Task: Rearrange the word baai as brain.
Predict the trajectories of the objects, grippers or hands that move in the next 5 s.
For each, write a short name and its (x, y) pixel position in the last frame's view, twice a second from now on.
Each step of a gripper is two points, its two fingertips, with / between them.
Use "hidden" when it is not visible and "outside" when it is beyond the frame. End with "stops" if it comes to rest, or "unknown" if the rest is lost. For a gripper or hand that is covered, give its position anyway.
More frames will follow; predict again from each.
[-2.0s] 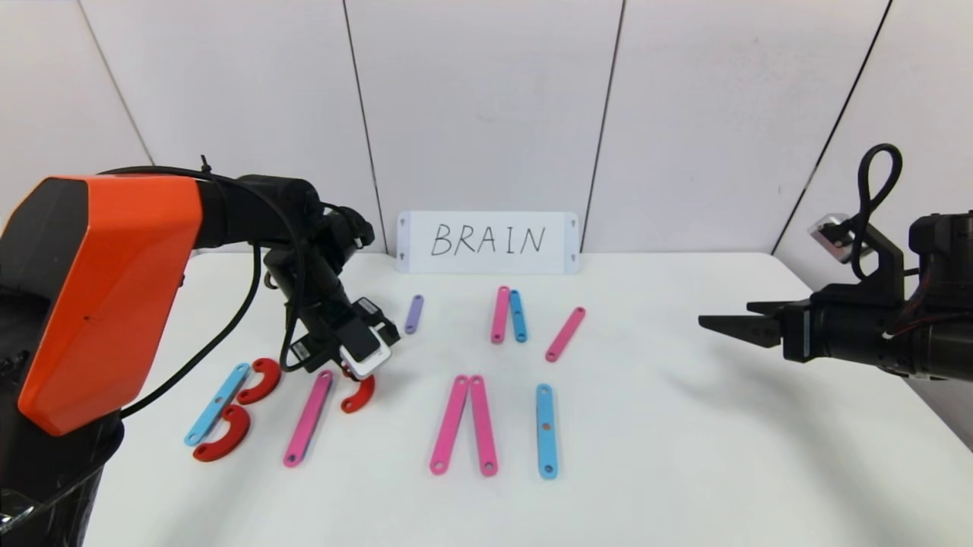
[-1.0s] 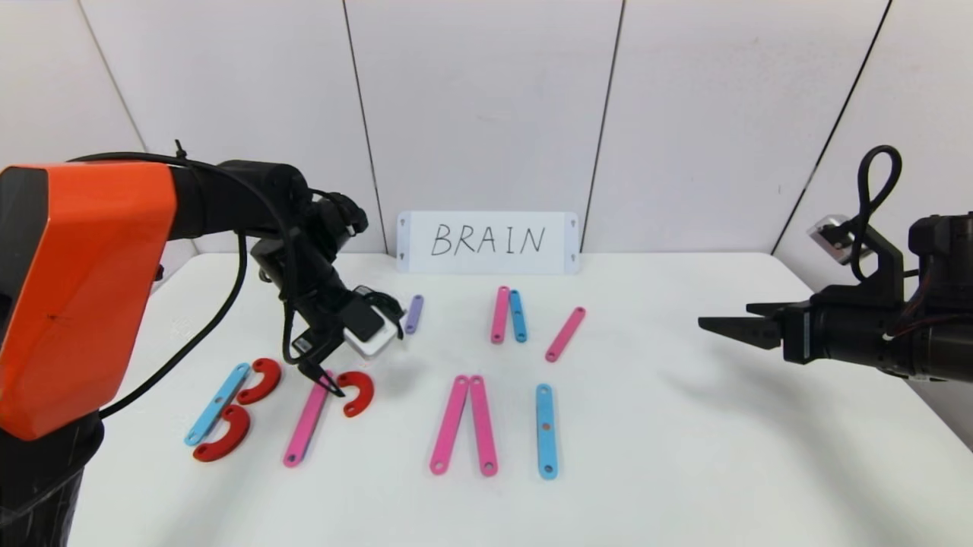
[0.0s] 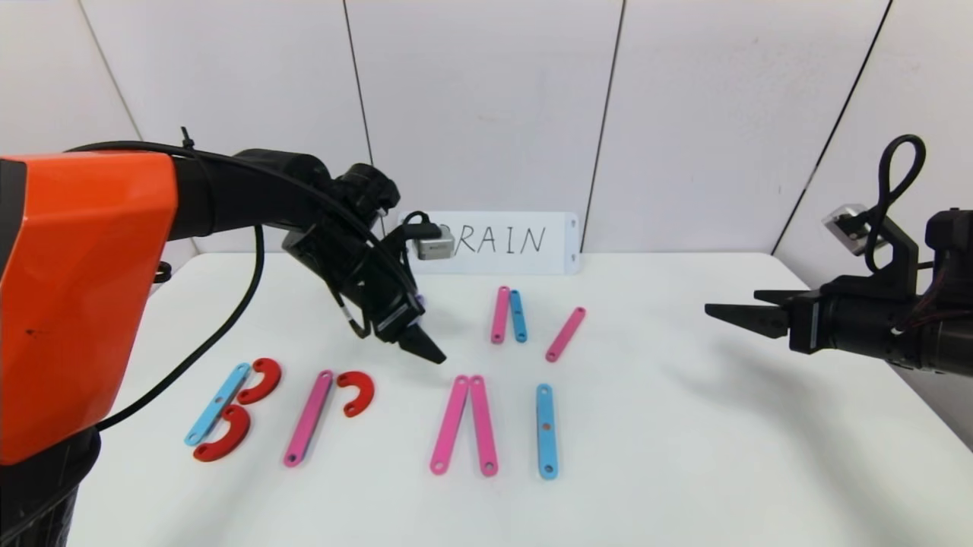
short purple bar: (414, 315) (414, 315) (414, 315) (414, 315) (414, 315) (406, 315) (389, 316) (368, 343) (352, 384) (344, 421) (343, 441)
robot's left gripper: (419, 313)/(435, 358) (404, 288)/(462, 299) (377, 293)/(434, 294) (379, 301)/(433, 304) (389, 307)/(425, 310) (404, 312)/(412, 313) (393, 305)/(401, 305) (361, 335)/(370, 333) (345, 375)/(356, 372) (335, 414)/(347, 409) (337, 434)/(348, 430)

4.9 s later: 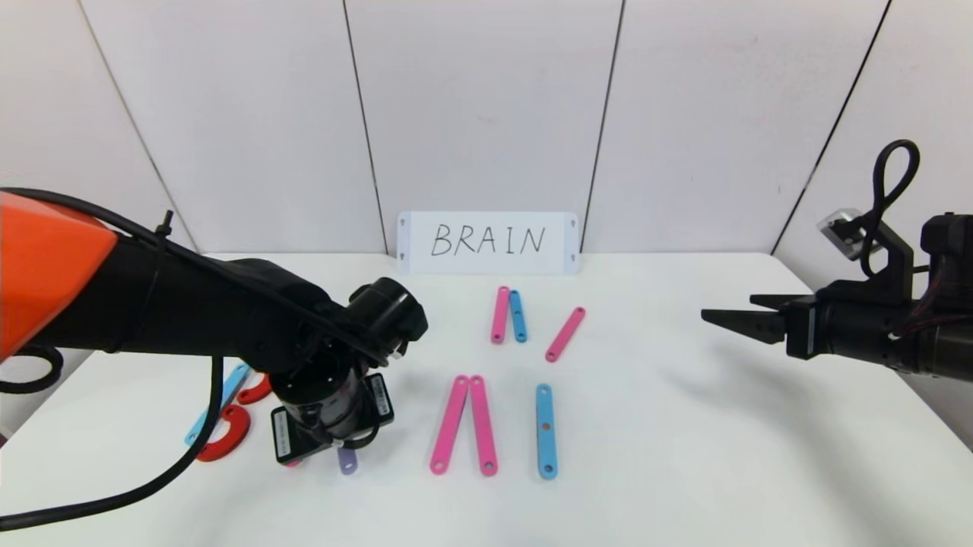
robot's left gripper: (337, 432)/(348, 428) (335, 435)/(346, 431) (330, 434)/(341, 430) (317, 438)/(356, 424) (307, 434)/(387, 406) (286, 405)/(370, 395) (286, 384)/(365, 382) (299, 375)/(374, 365) (292, 374)/(365, 376) (298, 370)/(370, 368) (297, 377)/(368, 376)

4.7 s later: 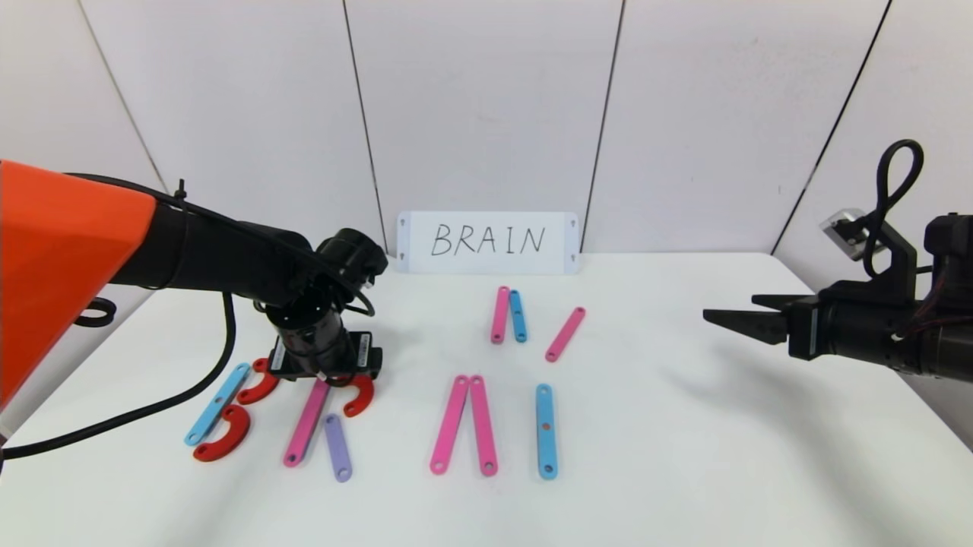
robot's left gripper: (297, 374)/(368, 373) (294, 380)/(366, 381) (289, 387)/(363, 389) (282, 398)/(358, 404) (271, 407)/(349, 415) (268, 407)/(346, 414) (264, 404)/(342, 411) (264, 400)/(342, 408) (271, 369)/(348, 377) (303, 321)/(375, 326) (300, 268)/(368, 270)

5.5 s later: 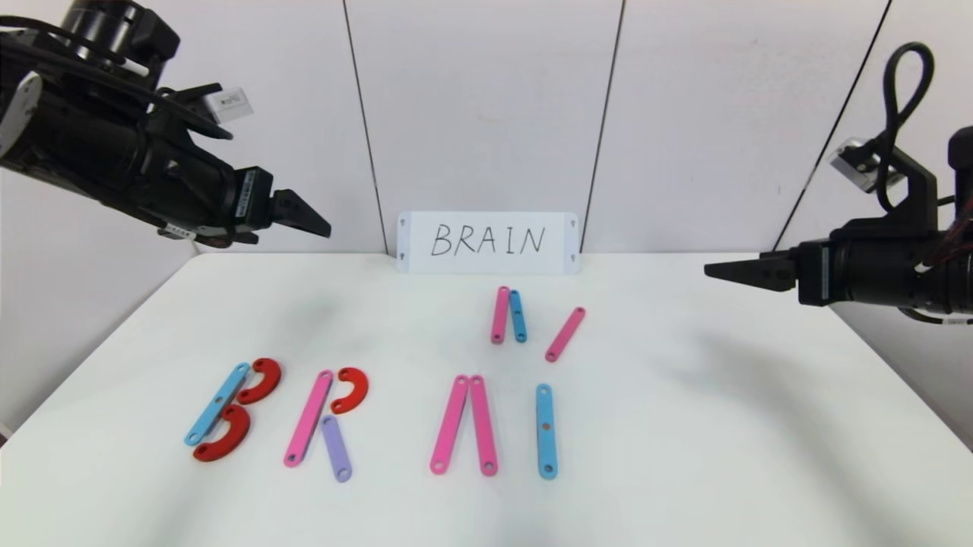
robot's left gripper: (251, 237)/(320, 229) (207, 209)/(272, 198) (205, 208)/(270, 197) (211, 213)/(274, 202) (223, 219)/(285, 209) (230, 222)/(291, 212) stops
robot's right gripper: (715, 266)/(767, 258) (612, 243)/(676, 235) (517, 249)/(579, 244) (475, 281)/(533, 276) (457, 304)/(512, 299) (457, 308)/(512, 302) (461, 307)/(516, 304) (460, 309)/(515, 307) (461, 313)/(515, 311) (466, 315)/(520, 312) (477, 314)/(511, 311)

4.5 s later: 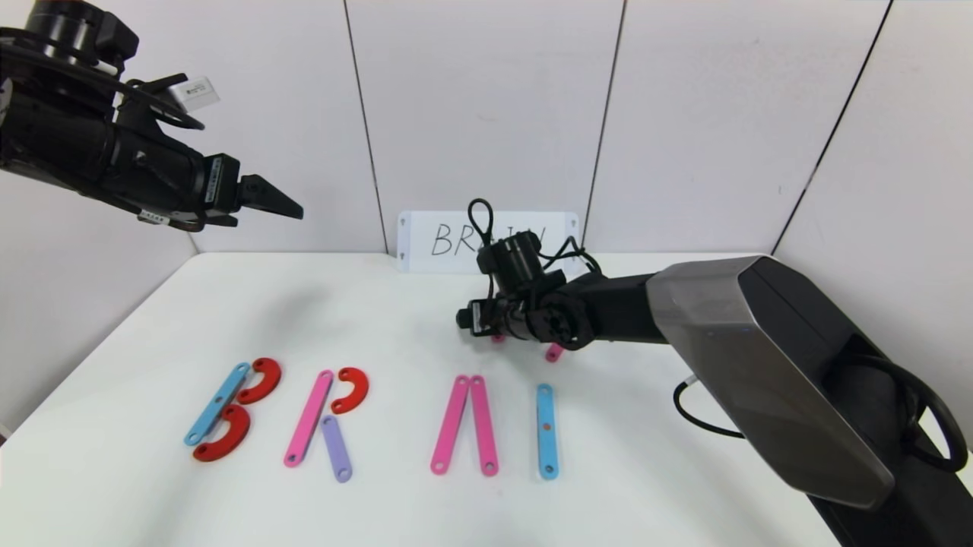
long pink bar: (500, 315) (494, 314) (490, 312) (501, 305) (545, 309) (598, 374) (611, 396) (614, 406) stops
robot's right gripper: (466, 315)/(520, 311) (479, 314)/(509, 311) (490, 314)/(498, 313) (497, 299)/(505, 299) (547, 309)/(557, 309) (603, 378)/(614, 378) (609, 404)/(620, 404) (608, 408)/(623, 408) (587, 406)/(647, 407) (574, 369)/(646, 370) (546, 303)/(610, 296)

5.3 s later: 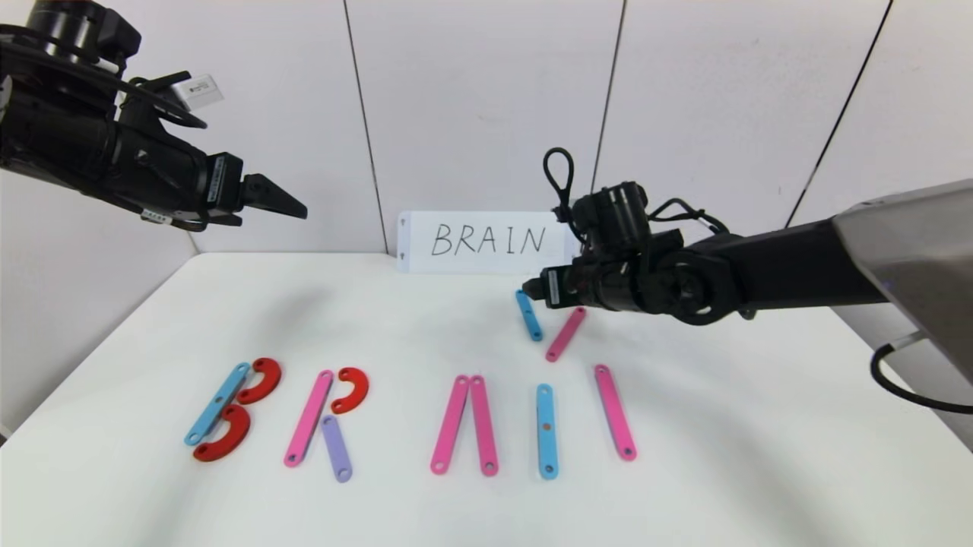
blue bar: (528, 315) (528, 315) (528, 315) (529, 313) (532, 309) (535, 306) (566, 309) (605, 338) (636, 371) (644, 384) (646, 397)
robot's right gripper: (533, 285)/(593, 278) (517, 296)/(570, 286) (510, 310)/(561, 299) (517, 310)/(548, 303) (529, 309)/(536, 308) (533, 301)/(540, 300) (556, 280)/(564, 279) (609, 341)/(618, 339) (632, 362)/(640, 359) (640, 381)/(647, 378) (643, 390)/(650, 387)

